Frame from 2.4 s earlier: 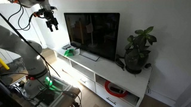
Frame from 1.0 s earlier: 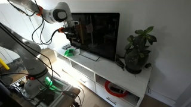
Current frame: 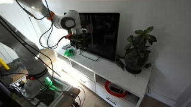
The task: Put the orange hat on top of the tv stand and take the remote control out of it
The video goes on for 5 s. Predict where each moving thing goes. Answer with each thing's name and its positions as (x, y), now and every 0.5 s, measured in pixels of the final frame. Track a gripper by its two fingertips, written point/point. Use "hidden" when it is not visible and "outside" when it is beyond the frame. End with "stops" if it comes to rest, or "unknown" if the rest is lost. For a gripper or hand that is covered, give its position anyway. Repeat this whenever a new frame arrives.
gripper: (85, 51)/(78, 50) (92, 66)/(86, 63) (100, 74)/(92, 71) (100, 74)/(93, 72) (103, 82)/(96, 80) (105, 88)/(98, 85) (106, 89)/(99, 86) (107, 90)/(100, 87) (109, 89)/(102, 87) (109, 87)/(102, 85) (108, 86)/(103, 85)

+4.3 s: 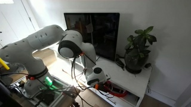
orange hat: (116, 89) (116, 89) (116, 89) (115, 90) (115, 91) (118, 93) (118, 96) (110, 99) (112, 102) (113, 106) (112, 103)
black remote control: (117, 90) (117, 90) (116, 90) (116, 91) (116, 92) (118, 95) (118, 99) (109, 101) (110, 103) hidden (110, 104)
gripper: (109, 88)/(102, 85) (108, 87)/(103, 85) (109, 86)/(103, 84) (107, 86)/(105, 85) (107, 87)/(107, 86) (109, 90)/(109, 89) (111, 91)/(111, 91) (111, 94)/(111, 94) (111, 96)/(110, 96) (110, 99)/(110, 99) (109, 95)/(109, 95)

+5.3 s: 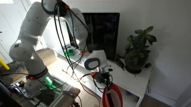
orange hat: (112, 100) (115, 84) (112, 74) (109, 69) (108, 69) stops
black remote control: (110, 101) (114, 87) (111, 76) (109, 72) (109, 72) stops
gripper: (109, 90)/(109, 90) (111, 75)/(111, 75) (106, 65)/(105, 65) (104, 62)/(103, 63) (103, 63)/(101, 63) (105, 62)/(100, 63) (105, 61)/(99, 61) (101, 61)/(95, 59) (101, 61)/(95, 59) (102, 62)/(98, 58) (104, 65)/(102, 60)

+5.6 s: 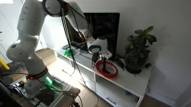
black remote control: (107, 72) (107, 72) (107, 72) (107, 72) (108, 72) (108, 71) (108, 68) (107, 64) (103, 61) (99, 62) (95, 63)
gripper: (105, 69)/(104, 63) (105, 71)/(105, 66) (106, 75)/(106, 69) (107, 75)/(108, 70) (108, 75)/(108, 72) (108, 74)/(109, 72) (109, 71)/(109, 70) (108, 66)/(108, 65) (106, 62)/(106, 61) (99, 57)/(99, 56) (94, 61)/(93, 60)

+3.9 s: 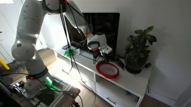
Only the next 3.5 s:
black remote control: (104, 61) (100, 62) (96, 63) (93, 63) (94, 65) stops
gripper: (107, 63)/(107, 62) (102, 58)/(101, 57) (95, 59)/(94, 58) (94, 64)/(93, 64) (96, 66)/(95, 65) (98, 66)/(95, 65) (98, 65)/(93, 63) (98, 63)/(94, 61)

